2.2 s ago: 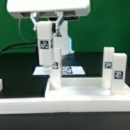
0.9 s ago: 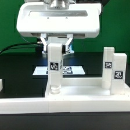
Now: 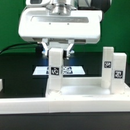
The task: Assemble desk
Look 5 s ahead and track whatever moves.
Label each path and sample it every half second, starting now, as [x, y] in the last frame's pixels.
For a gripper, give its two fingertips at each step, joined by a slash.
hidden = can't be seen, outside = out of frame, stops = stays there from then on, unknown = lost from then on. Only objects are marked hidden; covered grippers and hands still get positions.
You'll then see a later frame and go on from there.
white desk leg: [56, 73] [56, 72] [59, 71] [60, 71] [60, 71] [60, 71] [60, 71] [59, 71] [57, 70] [55, 73] [55, 75]
gripper: [51, 57]/[63, 58] [49, 57]/[65, 58] [44, 57]/[70, 58] [44, 57]/[70, 58] [44, 56]/[70, 57] [48, 50]/[74, 49] [49, 57]/[75, 55] [53, 57]/[70, 57] [51, 57]/[63, 57] [48, 60]/[56, 61] [51, 60]/[53, 63]

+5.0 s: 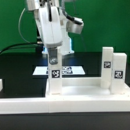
gripper: [51, 60]/[53, 63] [51, 60]/[60, 63] [45, 63]/[63, 64] [45, 62]/[70, 61] [51, 62]/[62, 62] [58, 62]/[61, 64] [59, 63]/[60, 65] [49, 62]/[65, 63] [46, 64]/[70, 63] [50, 65]/[62, 65] [56, 64]/[62, 66]

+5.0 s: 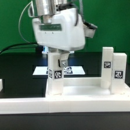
gripper: [56, 64]/[62, 66] [62, 65]/[60, 68] [53, 64]/[64, 66] [48, 65]/[68, 66] [41, 65]/[66, 63] [48, 64]/[59, 64] [54, 63]/[58, 65] [56, 63]/[53, 66] [56, 63]/[53, 66] [60, 46]/[54, 48] [61, 36]/[54, 36]

